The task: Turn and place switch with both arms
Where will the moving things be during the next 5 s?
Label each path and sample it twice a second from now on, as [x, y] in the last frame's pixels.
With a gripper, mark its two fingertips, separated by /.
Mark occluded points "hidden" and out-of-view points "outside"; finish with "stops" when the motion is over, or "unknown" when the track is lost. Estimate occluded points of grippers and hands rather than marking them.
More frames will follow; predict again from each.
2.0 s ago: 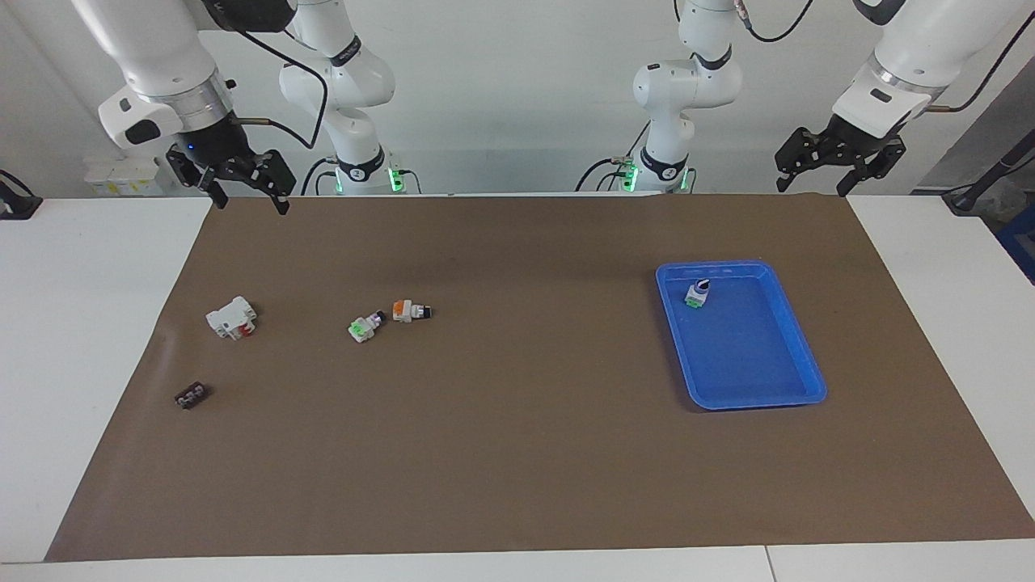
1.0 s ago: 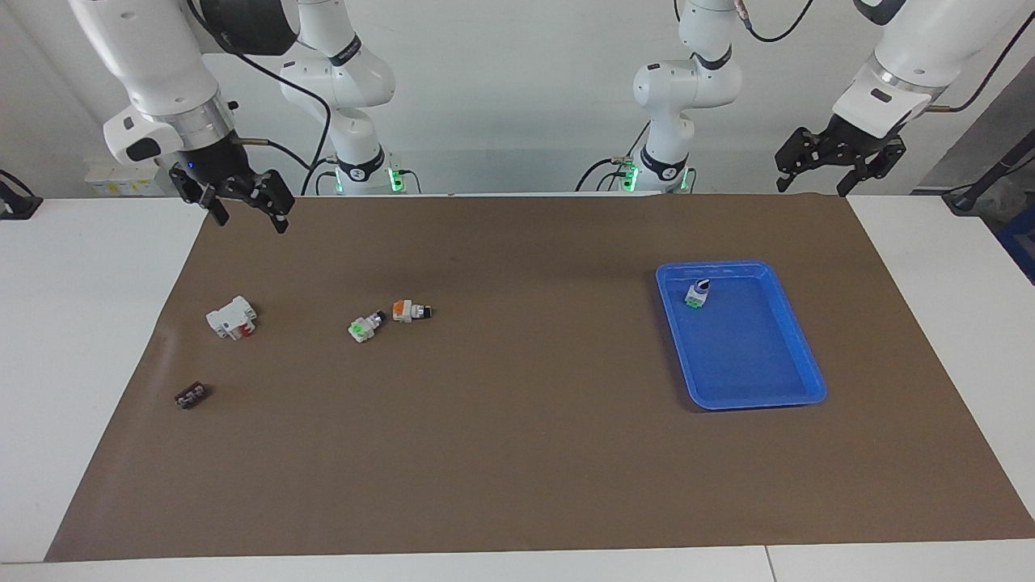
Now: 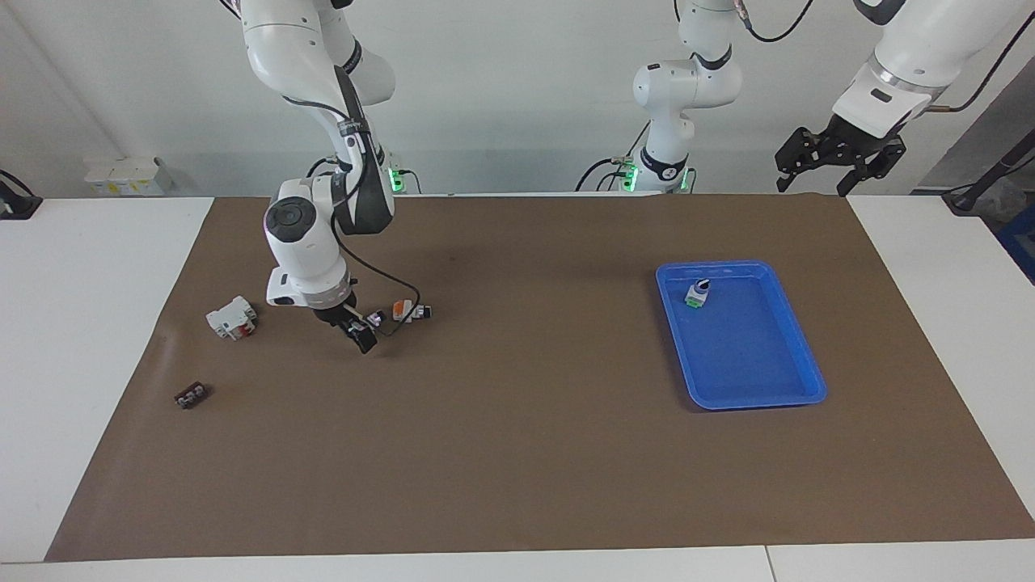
green and white rotary switch: [367, 327] [367, 327] [365, 321] [389, 303] [483, 273] [576, 264] [590, 260] stops
robot's left gripper: [784, 187]/[841, 190] [784, 187]/[841, 190] [784, 187]/[841, 190] [784, 187]/[841, 190] [784, 187]/[841, 190] [769, 188]/[825, 192] [723, 194]/[770, 198] [687, 202]/[715, 203] [653, 232]/[670, 229] [618, 258]/[631, 254] [605, 250]/[616, 248]
robot's right gripper: [338, 326]/[367, 350] [349, 319]/[373, 344] [360, 326]/[368, 339] [382, 300]/[384, 317] [482, 261]/[480, 283] [583, 258]/[582, 277] stops

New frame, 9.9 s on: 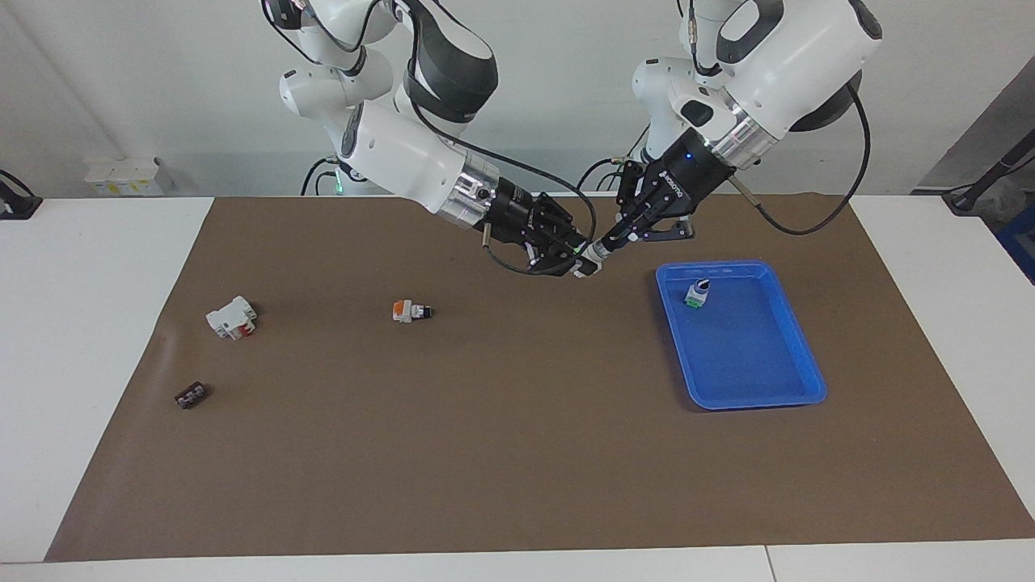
green and white rotary switch: [592, 255] [592, 255] [597, 254] [616, 263] [665, 281] [726, 293] [732, 303] stops
robot's left gripper: [612, 240]/[616, 246] [613, 240]/[617, 245] [614, 238]/[618, 244] [626, 237]/[630, 242] [677, 262]/[682, 266] [742, 273]/[747, 276] [743, 287]/[748, 289] [738, 289]/[744, 292] [729, 284]/[757, 295] [733, 266]/[778, 273] [772, 228]/[826, 233]
robot's right gripper: [593, 250]/[594, 269] [593, 250]/[595, 268] [593, 249]/[595, 269] [546, 227]/[554, 260] [457, 251]/[485, 265] [313, 258]/[358, 264] [217, 228]/[274, 234] [224, 214]/[281, 220] stops

